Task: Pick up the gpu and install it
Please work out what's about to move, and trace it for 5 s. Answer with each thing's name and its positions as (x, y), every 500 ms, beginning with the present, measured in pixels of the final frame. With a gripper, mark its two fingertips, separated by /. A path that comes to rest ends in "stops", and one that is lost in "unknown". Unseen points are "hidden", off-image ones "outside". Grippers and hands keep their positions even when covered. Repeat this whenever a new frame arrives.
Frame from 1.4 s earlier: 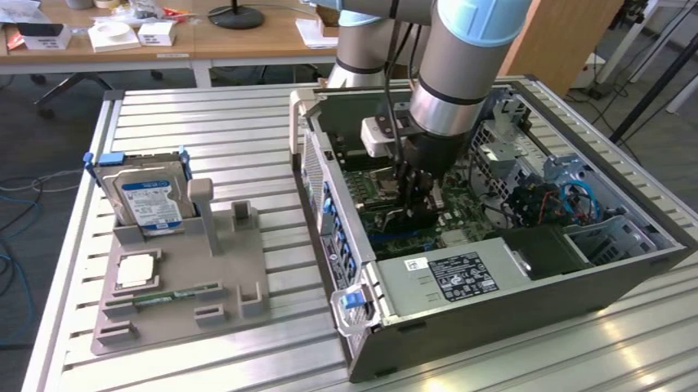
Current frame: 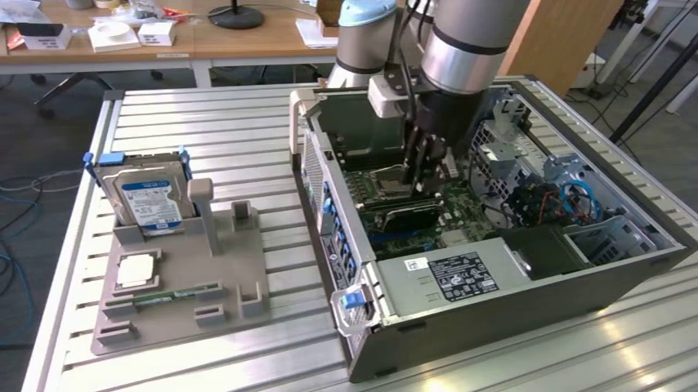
gripper: (409, 184)/(415, 197) (412, 175)/(418, 187) (413, 171)/(420, 184) (413, 171)/(420, 184) (413, 171)/(420, 184) (414, 174)/(418, 181) (416, 177)/(416, 177) (415, 182)/(415, 182) (413, 186)/(413, 186) (412, 191)/(412, 191) (410, 195)/(410, 195)

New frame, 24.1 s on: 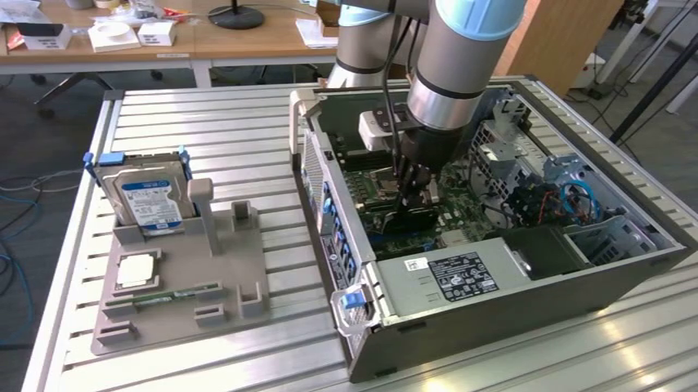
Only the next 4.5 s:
gripper: (401, 209)/(401, 210) (401, 209)/(401, 210) (401, 210)/(401, 210) (401, 210)/(401, 210) (401, 210)/(401, 210) (401, 210)/(401, 210) (401, 208)/(401, 208) (403, 202)/(403, 203) (406, 194)/(406, 194) (409, 183)/(409, 183)

